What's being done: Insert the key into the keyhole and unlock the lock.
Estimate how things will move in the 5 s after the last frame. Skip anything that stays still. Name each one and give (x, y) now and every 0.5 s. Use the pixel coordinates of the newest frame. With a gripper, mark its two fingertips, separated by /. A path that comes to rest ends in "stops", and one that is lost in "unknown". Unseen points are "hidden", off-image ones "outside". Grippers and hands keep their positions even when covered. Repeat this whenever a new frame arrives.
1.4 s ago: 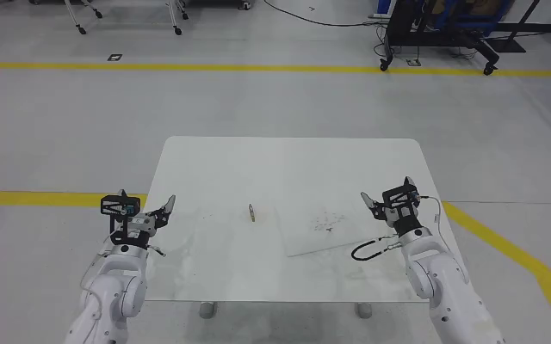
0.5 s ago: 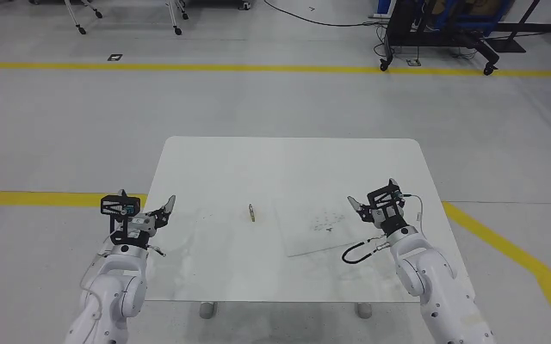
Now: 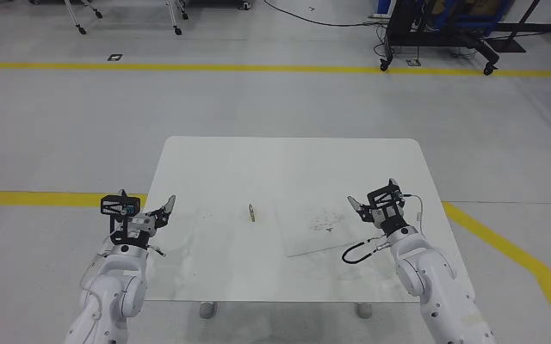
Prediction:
small metal key: (329, 230) (329, 230) (329, 230) (329, 230) (329, 230) (330, 227) (331, 220) stops
robot's left gripper: (126, 191)/(181, 198) (126, 191)/(181, 198) (126, 191)/(181, 198) (126, 191)/(181, 198) (126, 191)/(181, 198) (126, 191)/(181, 198) (126, 191)/(181, 198) (126, 191)/(181, 198) (156, 189)/(207, 204) (262, 191)/(294, 227) (274, 199)/(297, 238)
robot's right gripper: (346, 199)/(393, 181) (346, 199)/(393, 181) (329, 215)/(367, 190) (319, 236)/(337, 206) (325, 238)/(330, 216) (328, 229)/(328, 228) (330, 221)/(331, 221) stops

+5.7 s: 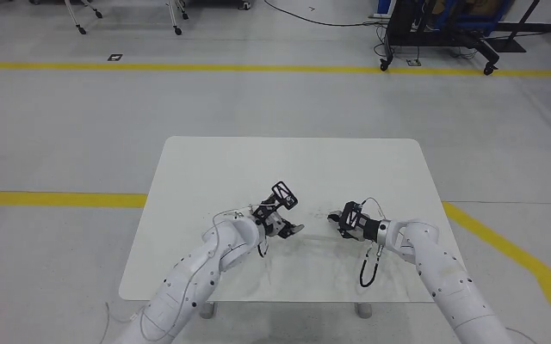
small metal key: (329, 218) (329, 218) (329, 218) (338, 209) (337, 207) (333, 194) (333, 183) (327, 189) (310, 197) (300, 203) (296, 204)
robot's left gripper: (278, 195)/(306, 232) (274, 189)/(304, 222) (281, 193)/(302, 232) (277, 186)/(299, 225) (269, 179)/(298, 216) (238, 171)/(276, 201) (247, 174)/(246, 178) (269, 191)/(265, 193) (283, 201)/(281, 211) (288, 202)/(291, 209) (290, 203)/(293, 206)
robot's right gripper: (328, 219)/(328, 218) (328, 219)/(328, 218) (328, 219)/(328, 218) (337, 209)/(337, 209) (335, 208)/(335, 208) (334, 194)/(334, 194) (336, 180)/(336, 180) (329, 185)/(330, 185) (312, 193)/(312, 193) (302, 198)/(302, 198) (297, 201)/(297, 201)

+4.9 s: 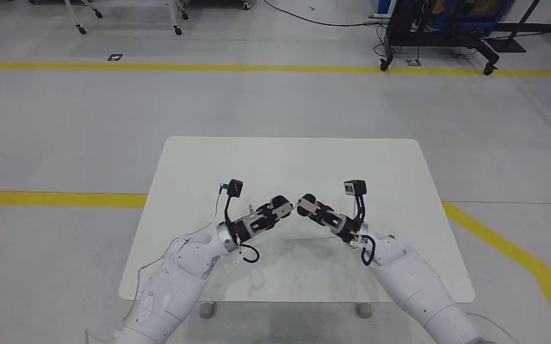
small metal key: (297, 204) (293, 205) (292, 205) (292, 205) (293, 209) (300, 224) (306, 226) (311, 223) (316, 220) (323, 212) (323, 212)
robot's left gripper: (290, 203)/(293, 206) (291, 204)/(294, 207) (293, 205)/(293, 206) (292, 205)/(293, 205) (293, 208)/(293, 209) (300, 229)/(300, 229) (303, 236)/(304, 236) (304, 235)/(304, 235) (293, 222)/(307, 245) (254, 199)/(289, 230) (242, 201)/(270, 208)
robot's right gripper: (299, 200)/(299, 200) (294, 202)/(294, 202) (292, 202)/(292, 202) (298, 202)/(293, 200) (306, 208)/(303, 198) (310, 233)/(314, 209) (307, 236)/(308, 222) (304, 232)/(304, 231) (319, 218)/(319, 218) (327, 211)/(327, 210) (327, 211)/(327, 210)

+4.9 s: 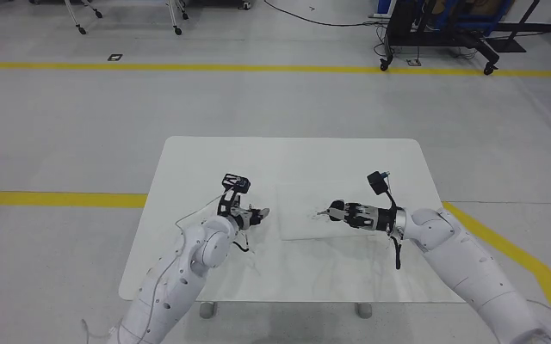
small metal key: (323, 212) (323, 212) (323, 212) (323, 212) (323, 212) (323, 212) (323, 212) (325, 183) (327, 175) (330, 163) (328, 157)
brass padlock: (251, 213) (251, 213) hidden hidden (258, 224) (261, 218) (264, 209) (272, 205) (278, 198) (275, 170) (276, 152)
robot's left gripper: (239, 202)/(273, 212) (256, 207)/(263, 209) (262, 215)/(263, 215) (260, 215)/(261, 215) (257, 217)/(264, 220) (255, 221)/(255, 221) (265, 203)/(265, 203) (273, 197)/(273, 197) (280, 189)/(280, 189) (282, 151)/(282, 150) (285, 159)/(285, 159)
robot's right gripper: (327, 211)/(327, 210) (327, 211)/(327, 210) (327, 211)/(327, 210) (327, 211)/(327, 210) (327, 211)/(327, 210) (327, 211)/(327, 210) (327, 211)/(327, 210) (328, 183)/(328, 183) (332, 174)/(332, 174) (335, 158)/(335, 158) (321, 160)/(321, 160)

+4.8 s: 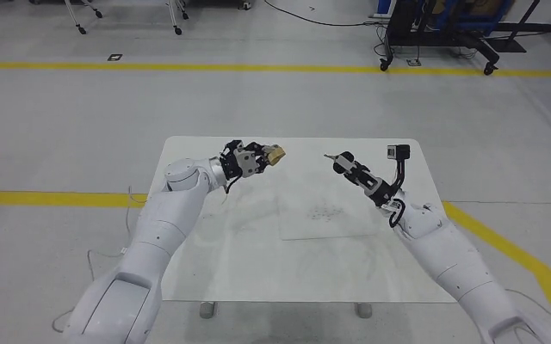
small metal key: (331, 157) (322, 159) (312, 160) (307, 161) (307, 160) (305, 159) (303, 159) stops
brass padlock: (274, 154) (279, 150) (284, 146) (289, 144) (293, 147) stops
robot's left gripper: (281, 148)/(281, 148) (290, 148)/(290, 147) (290, 143)/(289, 143) (289, 135)/(289, 135) (294, 140)/(294, 139) (296, 141)/(296, 141) (291, 139)/(291, 138) (294, 142)/(295, 142) (296, 144)/(296, 144) (298, 145)/(298, 145) (293, 141)/(293, 141)
robot's right gripper: (336, 157)/(336, 157) (313, 160)/(313, 160) (310, 161)/(310, 162) (312, 163)/(312, 163) (311, 160)/(311, 160) (310, 160)/(310, 160) (309, 163)/(309, 163) (305, 163)/(305, 163) (304, 161)/(304, 161) (304, 157)/(304, 158) (304, 152)/(309, 170)

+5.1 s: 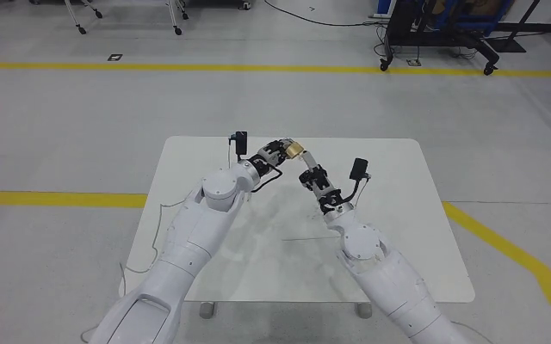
small metal key: (300, 157) (301, 158) (301, 158) (302, 159) (304, 160) (305, 161) (308, 168) (306, 190) (310, 195) (309, 197) (308, 200)
brass padlock: (292, 149) (293, 149) (294, 150) (295, 151) (297, 153) (297, 154) (300, 159) (299, 181) (301, 190) (299, 194) (297, 197)
robot's left gripper: (293, 141)/(293, 140) (295, 141)/(295, 140) (296, 142)/(296, 141) (297, 142)/(297, 142) (300, 143)/(300, 143) (300, 142)/(300, 142) (300, 144)/(300, 144) (303, 176)/(303, 176) (303, 186)/(307, 185) (293, 185)/(329, 181) (270, 136)/(301, 130)
robot's right gripper: (305, 152)/(306, 173) (307, 156)/(297, 175) (306, 155)/(299, 166) (302, 161)/(302, 162) (300, 162)/(299, 162) (304, 160)/(304, 160) (334, 141)/(309, 173) (392, 131)/(351, 162) (392, 131)/(351, 162) (392, 131)/(351, 162) (451, 120)/(394, 142)

